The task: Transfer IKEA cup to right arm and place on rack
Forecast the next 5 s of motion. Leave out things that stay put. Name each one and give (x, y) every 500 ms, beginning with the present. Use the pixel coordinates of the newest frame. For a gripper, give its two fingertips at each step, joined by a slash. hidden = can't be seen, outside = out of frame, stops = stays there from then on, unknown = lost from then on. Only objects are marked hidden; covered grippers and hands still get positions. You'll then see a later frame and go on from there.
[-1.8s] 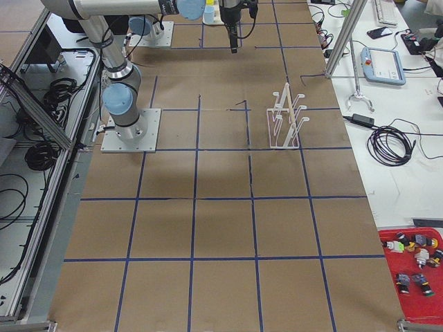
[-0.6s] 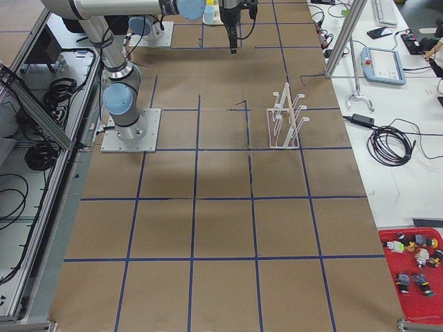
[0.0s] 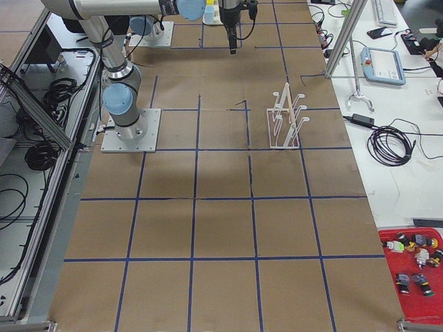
robot's left gripper: outside outside outside outside (234, 2)/(234, 10) (231, 10)/(230, 18) (229, 13)/(229, 19) (230, 15)/(230, 16) (234, 4)/(234, 5) outside outside

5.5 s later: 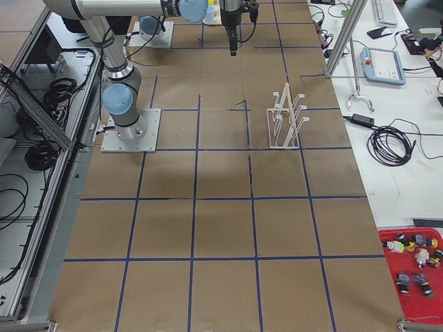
white cup: hidden hidden (269, 10) (264, 19) (260, 23) stops
robot's left gripper: outside outside (265, 6)/(264, 6) (255, 20)/(255, 20) (252, 22)/(252, 22) stops
robot's right gripper: (232, 40)/(234, 55) (232, 40)/(234, 55) (234, 38)/(235, 53) (246, 35)/(245, 52) (265, 22)/(257, 42) (259, 18)/(251, 39) (255, 18)/(246, 38) (251, 19)/(241, 37) (254, 23)/(243, 39) (262, 19)/(250, 36) (265, 19)/(254, 35)

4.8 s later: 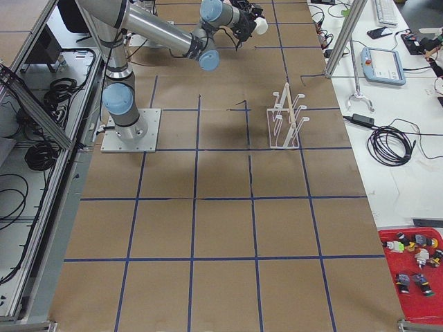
white cup: (260, 24) (260, 25) (260, 25) (260, 26) (260, 26) (261, 26) (266, 30) (272, 34) (280, 41) (294, 55) (306, 67)
robot's left gripper: (252, 22)/(252, 22) (252, 22)/(252, 22) (252, 22)/(252, 22) (252, 22)/(251, 22) (252, 21)/(251, 22) (256, 20)/(248, 21) (261, 13)/(246, 14) (267, 3)/(254, 5) (276, 6)/(270, 10) (275, 12)/(273, 20) (249, 1)/(248, 9)
robot's right gripper: (264, 19)/(252, 35) (268, 19)/(256, 35) (268, 19)/(257, 35) (268, 21)/(258, 34) (267, 22)/(259, 33) (267, 22)/(259, 33) (268, 22)/(260, 33) (274, 25)/(266, 37) (284, 36)/(280, 50) (299, 50)/(299, 64) (314, 62)/(317, 73)

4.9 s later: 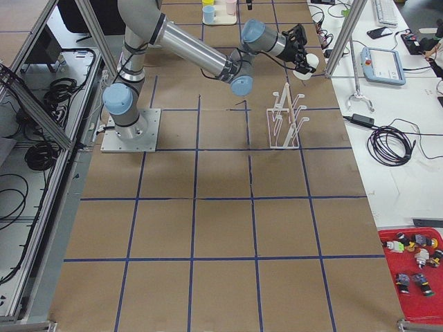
white cup: (306, 66) (305, 74) (305, 82) (305, 90) (302, 98) (299, 104) stops
robot's left gripper: (252, 3)/(251, 10) outside outside outside outside outside outside/(209, 7) (210, 8)/(209, 14) (210, 10)/(209, 16) (210, 13)/(209, 16) (212, 11)/(212, 11)
robot's right gripper: (313, 61)/(315, 72) (319, 73)/(323, 83) (315, 80)/(319, 89) (311, 85)/(314, 95) (309, 82)/(313, 95) (309, 81)/(313, 94) (308, 66)/(313, 79) (303, 39)/(308, 54) (296, 19)/(297, 38) (290, 7)/(285, 28) (286, 4)/(278, 24)

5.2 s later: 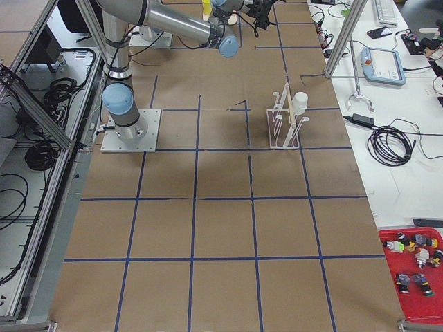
light blue cup: hidden hidden hidden hidden hidden (273, 1) (270, 7) (269, 13) (269, 18) (268, 21) (267, 21)
robot's left gripper: (217, 6)/(217, 7) outside outside outside outside outside (262, 6)/(261, 6) (262, 15)/(262, 15) (263, 17)/(263, 17) (260, 18)/(260, 18) (259, 19)/(259, 18)
robot's right gripper: (285, 4)/(276, 24) (284, 5)/(275, 25) (283, 5)/(274, 25) (271, 12)/(261, 31) (266, 11)/(256, 29) (266, 12)/(257, 29) (268, 16)/(258, 33) (269, 19)/(258, 36) (271, 16)/(261, 33) (275, 16)/(264, 32) (275, 15)/(265, 31)

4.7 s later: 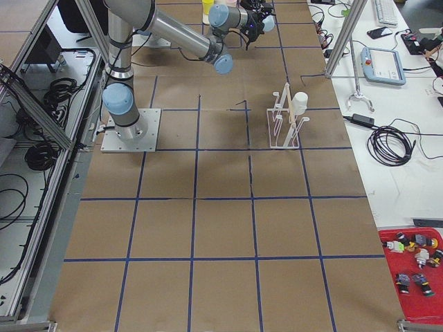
light blue cup: (267, 21) (267, 21) (267, 21) (267, 21) (267, 21) (267, 22) (276, 30) (286, 39) (296, 48) (304, 69) (312, 93)
robot's left gripper: (260, 18)/(259, 18) (259, 19)/(259, 18) (259, 18)/(259, 18) (260, 18)/(259, 18) (265, 17)/(256, 17) (267, 12)/(253, 11) outside outside/(262, 1) outside/(264, 6) outside/(253, 3) outside
robot's right gripper: (275, 16)/(265, 32) (275, 15)/(265, 31) (274, 15)/(265, 30) (273, 16)/(265, 28) (273, 16)/(265, 28) (274, 17)/(266, 29) (282, 22)/(274, 35) (294, 27)/(289, 43) (301, 42)/(299, 58) (307, 66)/(309, 79) (315, 89)/(318, 101)

